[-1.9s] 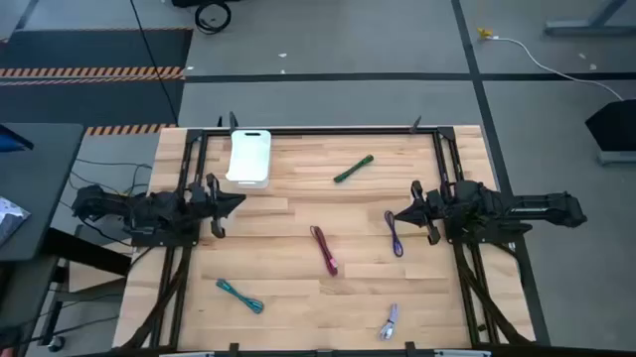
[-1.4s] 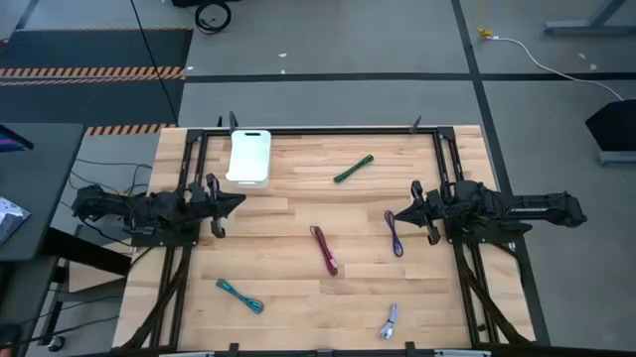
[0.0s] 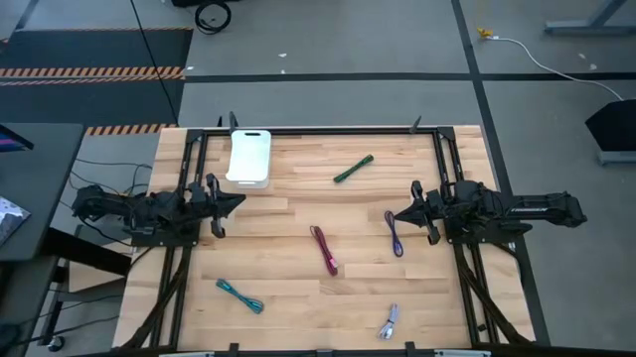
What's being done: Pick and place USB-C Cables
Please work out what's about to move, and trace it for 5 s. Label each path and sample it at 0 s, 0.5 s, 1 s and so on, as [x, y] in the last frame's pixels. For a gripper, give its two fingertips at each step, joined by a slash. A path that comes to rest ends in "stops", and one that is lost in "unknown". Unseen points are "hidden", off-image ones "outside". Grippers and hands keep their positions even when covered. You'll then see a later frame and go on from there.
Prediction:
robot's left gripper: [246, 197]/[246, 198] [245, 195]/[246, 196] [245, 193]/[245, 195] [240, 198]/[240, 199] [263, 206]/[260, 223] [243, 247]/[232, 266] [240, 272]/[232, 292] [236, 274]/[232, 295] [235, 275]/[232, 296] [236, 272]/[234, 294] [247, 261]/[245, 282]
robot's right gripper: [394, 217]/[393, 216] [395, 211]/[394, 210] [401, 201]/[401, 200] [399, 177]/[399, 177] [396, 179]/[398, 174] [394, 182]/[398, 175] [392, 191]/[395, 182] [392, 193]/[394, 184] [392, 202]/[391, 194] [388, 188]/[386, 177] [404, 209]/[410, 199]

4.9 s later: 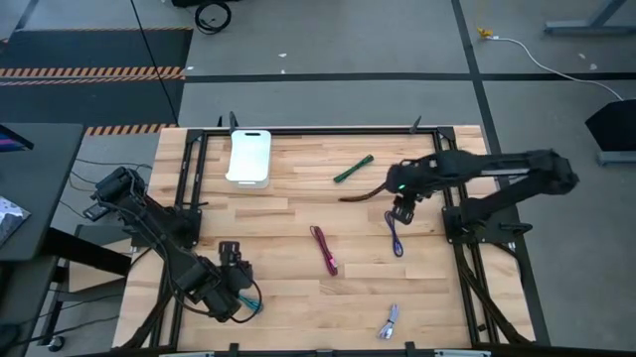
dark blue coiled cable: [394, 234] [394, 234] [394, 234] [397, 233] [401, 233] [400, 231] [378, 220] [342, 199] [325, 199] [323, 202] [325, 206]
robot's left gripper: [244, 264]/[242, 285] [254, 248]/[255, 269] [259, 240]/[263, 261] [264, 244]/[269, 265] [264, 243]/[270, 264] [265, 243]/[271, 263] [271, 239]/[276, 260] [272, 236]/[278, 256] [271, 209]/[283, 226] [262, 194]/[279, 209] [314, 216]/[319, 240]
robot's right gripper: [398, 204]/[402, 194] [391, 226]/[398, 218] [389, 229]/[396, 221] [398, 235]/[405, 227] [397, 233]/[403, 226] [399, 231]/[400, 230] [372, 222]/[372, 221] [332, 191]/[332, 190] [312, 192]/[312, 191] [316, 198]/[316, 197] [338, 195]/[338, 194]

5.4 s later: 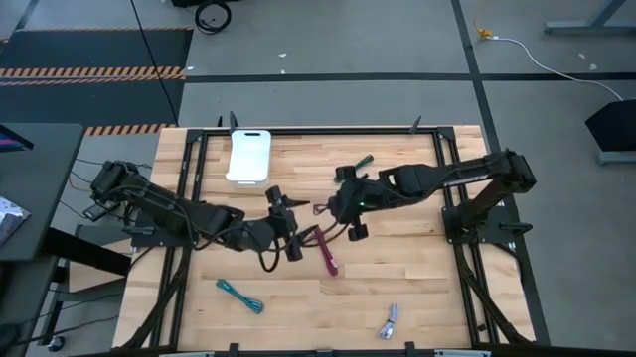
dark blue coiled cable: [326, 209] [324, 211] [323, 211] [322, 210] [306, 193] hidden hidden hidden hidden hidden hidden
robot's left gripper: [310, 203]/[318, 225] [317, 207]/[323, 230] [315, 200]/[322, 222] [313, 204]/[314, 207] [305, 198]/[305, 199] [271, 166]/[272, 166] [256, 152]/[257, 153] [251, 152]/[255, 156] [249, 151]/[262, 162] [267, 179]/[276, 190] [261, 177]/[269, 186]
robot's right gripper: [329, 208]/[328, 207] [327, 209]/[327, 209] [326, 209]/[326, 208] [326, 211]/[326, 210] [327, 222]/[325, 211] [339, 237]/[335, 223] [354, 243]/[350, 230] [345, 251]/[342, 239] stops

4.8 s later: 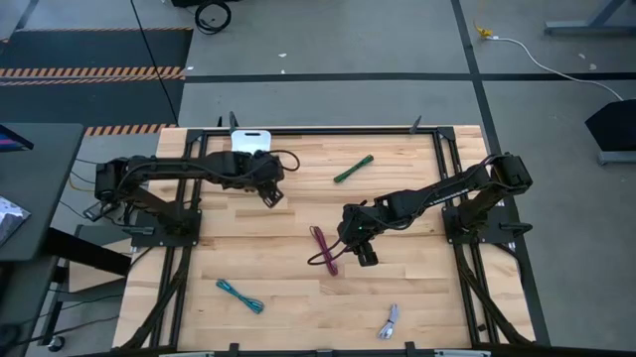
dark green coiled cable: [354, 169] [354, 169] [354, 169] [354, 169] [354, 169] [354, 169] [354, 169] [354, 168] [344, 167] [328, 178] [328, 212]
robot's left gripper: [262, 176]/[271, 185] [263, 182]/[270, 189] [261, 179]/[268, 187] [272, 182]/[278, 190] [314, 178]/[316, 191] [314, 223]/[312, 238] [309, 248]/[306, 263] [305, 250]/[303, 265] [290, 222]/[293, 236] [282, 199]/[287, 212] [318, 211]/[321, 225]
robot's right gripper: [346, 252]/[342, 240] [345, 252]/[342, 240] [345, 252]/[342, 240] [345, 246]/[342, 234] [352, 197]/[350, 185] [361, 175]/[359, 164] [357, 171]/[354, 161] [360, 175]/[358, 169] [352, 173]/[352, 173] [331, 176]/[331, 175] [336, 215]/[336, 214]

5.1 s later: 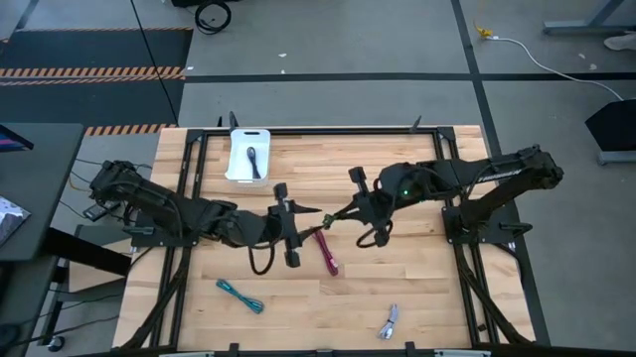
dark green coiled cable: [329, 220] [326, 222] [325, 223] [314, 210] [287, 183] [256, 163] [251, 157] [255, 160] [260, 155] stops
robot's left gripper: [322, 212]/[324, 226] [327, 208]/[332, 230] [331, 211]/[334, 229] [329, 213]/[329, 215] [284, 172]/[285, 174] [264, 148]/[265, 149] [254, 144]/[257, 145] [248, 144]/[255, 148] [250, 138]/[260, 144] [252, 107]/[262, 113] [264, 119]/[274, 124]
robot's right gripper: [336, 218]/[336, 217] [335, 219]/[335, 219] [332, 222]/[332, 221] [333, 220]/[331, 213] [339, 202]/[338, 194] [344, 209]/[342, 201] [352, 218]/[350, 210] stops

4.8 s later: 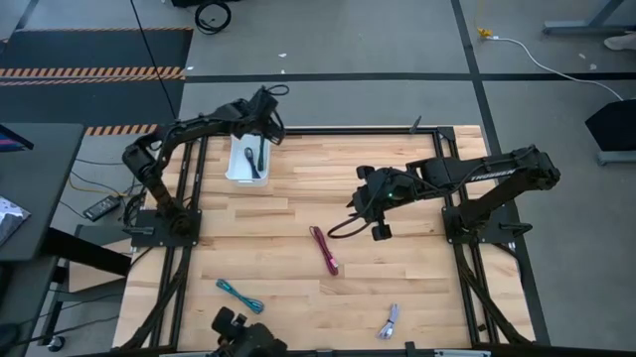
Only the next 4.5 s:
robot's left gripper: [262, 123]/[272, 128] [263, 120]/[272, 125] [262, 133]/[269, 138] [273, 144]/[278, 149] [297, 201]/[296, 212] [279, 254]/[275, 265] [251, 271]/[249, 282] [237, 284]/[235, 296] [228, 293]/[226, 305] [227, 293]/[226, 306]
robot's right gripper: [349, 216]/[347, 208] [350, 216]/[348, 208] [351, 218]/[349, 210] [358, 216]/[356, 209] [379, 234]/[377, 228] [349, 251]/[349, 245] [332, 264]/[333, 258] [321, 264]/[323, 258] [326, 251]/[328, 245] [324, 255]/[328, 244]

